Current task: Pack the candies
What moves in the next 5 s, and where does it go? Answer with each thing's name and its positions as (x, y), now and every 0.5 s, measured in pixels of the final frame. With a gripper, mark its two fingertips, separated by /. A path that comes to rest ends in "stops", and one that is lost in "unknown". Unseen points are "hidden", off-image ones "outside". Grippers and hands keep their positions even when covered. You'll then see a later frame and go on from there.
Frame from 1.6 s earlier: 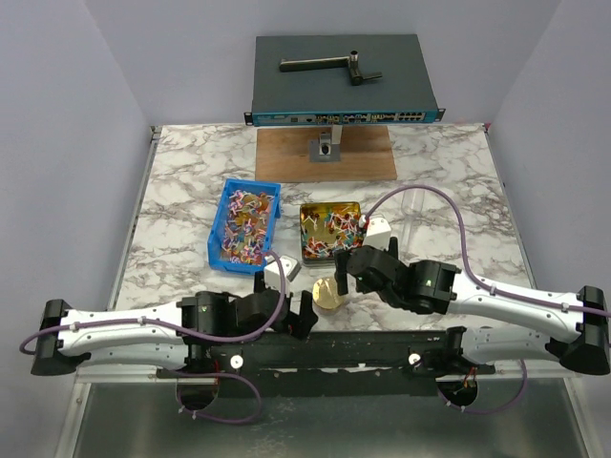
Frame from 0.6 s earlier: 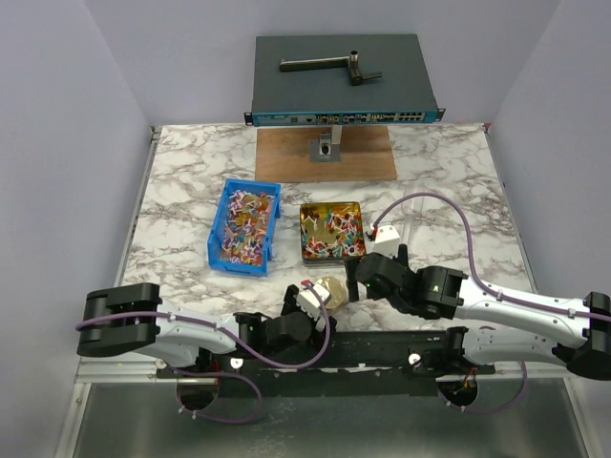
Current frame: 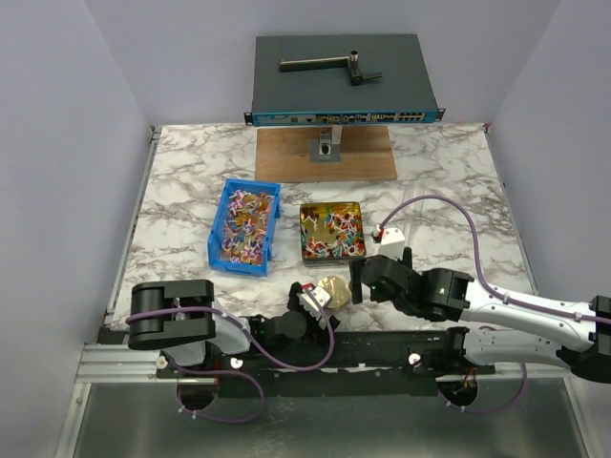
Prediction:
robot's left gripper: (316, 297)/(340, 320) (322, 292)/(344, 316) (329, 287)/(350, 310) (332, 289)/(351, 311) (334, 289)/(353, 311) (334, 289)/(353, 311) (333, 288)/(352, 309) stops
robot's right gripper: (351, 284)/(385, 276) (353, 291)/(386, 284) (354, 293)/(381, 288) (353, 281)/(364, 280) (348, 276)/(357, 275) (349, 279)/(352, 279) (352, 283)/(354, 283) (355, 302)/(356, 302) (350, 298)/(356, 298) (354, 270)/(362, 269) (345, 272)/(352, 270)

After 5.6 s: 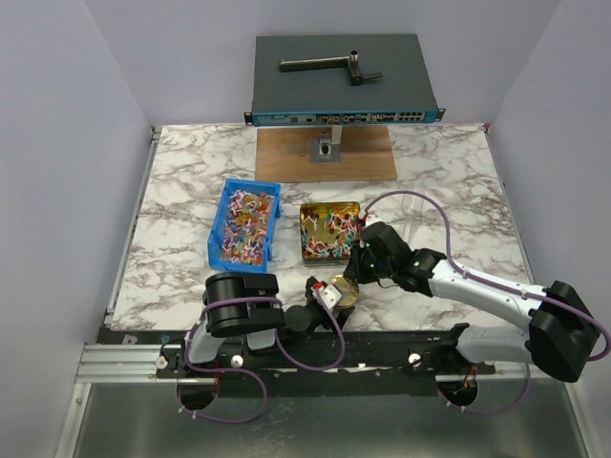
robot's right gripper: (345, 275)/(348, 274) (356, 288)/(358, 288) (353, 317)/(355, 316) (352, 280)/(359, 278) (348, 267)/(355, 265) (344, 275)/(350, 274) (348, 279)/(352, 278) (351, 306)/(354, 306) (347, 291)/(355, 289) (351, 275)/(361, 273) (344, 275)/(351, 273)

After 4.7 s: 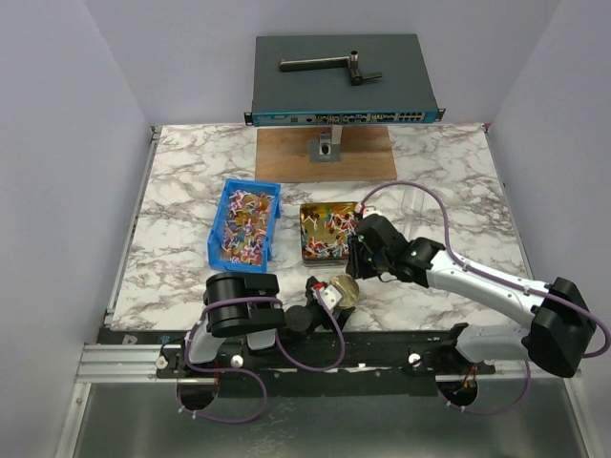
robot's left gripper: (334, 285)/(354, 306) (334, 285)/(354, 306) (335, 286)/(355, 307) (337, 289)/(357, 311) (338, 289)/(357, 311) (336, 286)/(356, 308) (332, 285)/(354, 308) (329, 289)/(351, 313) (328, 293)/(350, 317) (316, 286)/(340, 310) (282, 249)/(312, 269)
robot's right gripper: (348, 270)/(356, 268) (342, 277)/(348, 275) (349, 279)/(351, 278) (353, 285)/(355, 284) (362, 303)/(364, 303) (366, 303)/(373, 303) (366, 302)/(377, 301) (366, 300)/(377, 300) (363, 296)/(376, 296) (354, 281)/(380, 279) (348, 263)/(381, 258)

